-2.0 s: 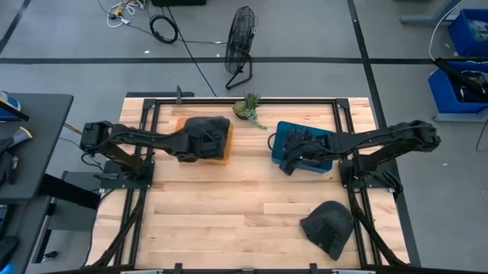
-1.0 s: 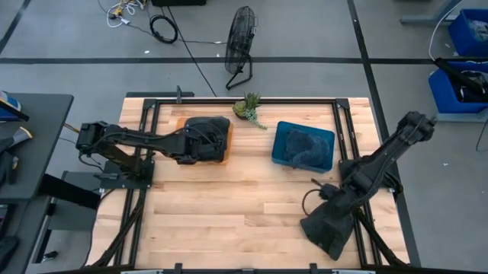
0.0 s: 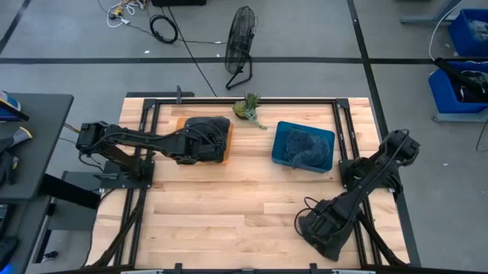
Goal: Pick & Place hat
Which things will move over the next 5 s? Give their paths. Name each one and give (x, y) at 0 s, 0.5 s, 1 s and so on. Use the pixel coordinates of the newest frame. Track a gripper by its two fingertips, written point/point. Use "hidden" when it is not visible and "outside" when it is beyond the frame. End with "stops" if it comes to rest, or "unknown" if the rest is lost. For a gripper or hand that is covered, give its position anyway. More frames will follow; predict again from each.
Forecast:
dark gray baseball cap: (326, 231) (321, 231) (316, 231) (297, 215) (257, 179) (241, 158) (239, 158) (239, 155) (241, 153) (242, 148) (239, 149)
robot's left gripper: (208, 131)/(213, 132) (208, 131)/(213, 132) (208, 132)/(213, 133) (217, 144)/(221, 148) (235, 161)/(238, 167) (234, 163)/(236, 169) (233, 163)/(236, 169) (240, 158)/(242, 164) (236, 147)/(239, 154) (241, 144)/(246, 157) (240, 144)/(244, 155)
robot's right gripper: (336, 234)/(341, 228) (330, 232)/(335, 226) (333, 230)/(333, 230) (306, 212)/(307, 212) (266, 176)/(266, 175) (248, 155)/(248, 155) (246, 156)/(246, 155) (247, 152)/(247, 151) (249, 150)/(249, 150) (251, 145)/(251, 144) (247, 151)/(247, 151)

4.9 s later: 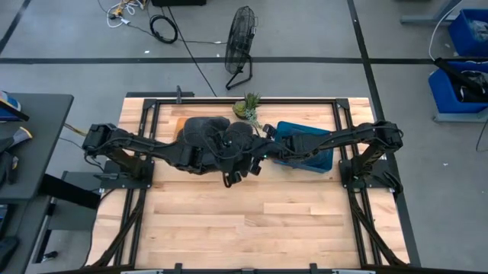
dark gray baseball cap: (239, 148) (239, 152) (240, 156) (241, 160) (225, 147) (208, 135) (195, 140) (207, 133) (207, 133) (204, 135) (200, 137)
robot's left gripper: (241, 145)/(245, 156) (240, 143)/(244, 154) (238, 147)/(240, 153) (235, 150)/(236, 151) (211, 125)/(211, 125) (198, 124)/(198, 124) (184, 132)/(185, 132) (200, 133)/(202, 132) (198, 136)/(204, 136) (201, 115)/(203, 115) (200, 128)/(200, 128)
robot's right gripper: (246, 148)/(246, 148) (248, 154)/(248, 154) (248, 157)/(248, 156) (248, 156)/(249, 151) (272, 155)/(274, 149) (273, 154)/(275, 149) (272, 156)/(274, 150) (272, 159)/(275, 154) stops

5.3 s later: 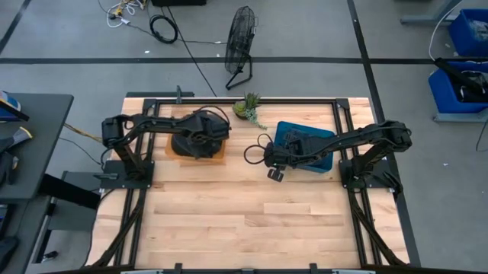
robot's left gripper: (200, 130)/(200, 130) (205, 125)/(206, 125) (204, 127)/(210, 133) (199, 129)/(205, 136) (199, 127)/(203, 133) (202, 130)/(203, 131) (202, 131)/(203, 131) (201, 131)/(203, 131) (201, 136)/(202, 136) (203, 136)/(204, 137) (204, 136)/(206, 137)

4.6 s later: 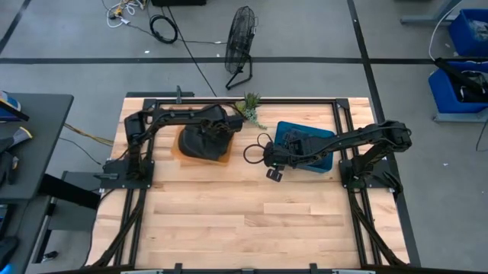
robot's left gripper: (205, 135)/(207, 136) (202, 136)/(204, 138) (197, 131)/(201, 134) (177, 125)/(181, 128) (167, 135)/(170, 138) (181, 158)/(182, 162) (192, 175)/(191, 180) (197, 161)/(197, 165) (195, 157)/(196, 161) (193, 149)/(194, 152) (190, 144)/(191, 147)
robot's right gripper: (269, 159)/(271, 154) (269, 159)/(271, 154) (273, 159)/(275, 153) (300, 144)/(302, 138) (312, 149)/(313, 143) (313, 162)/(312, 155) (315, 170)/(314, 162) (315, 170)/(314, 163) (313, 172)/(311, 165) stops

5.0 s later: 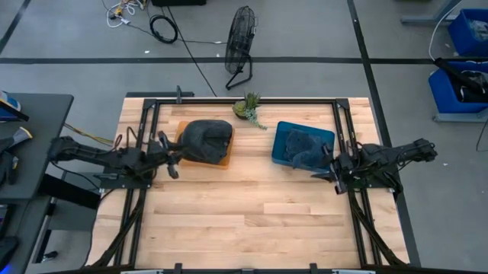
robot's left gripper: (190, 144)/(191, 147) (188, 143)/(189, 147) (188, 144)/(190, 147) (184, 141)/(185, 145) (186, 142)/(187, 145) (187, 144)/(189, 147) (190, 154)/(191, 158) stops

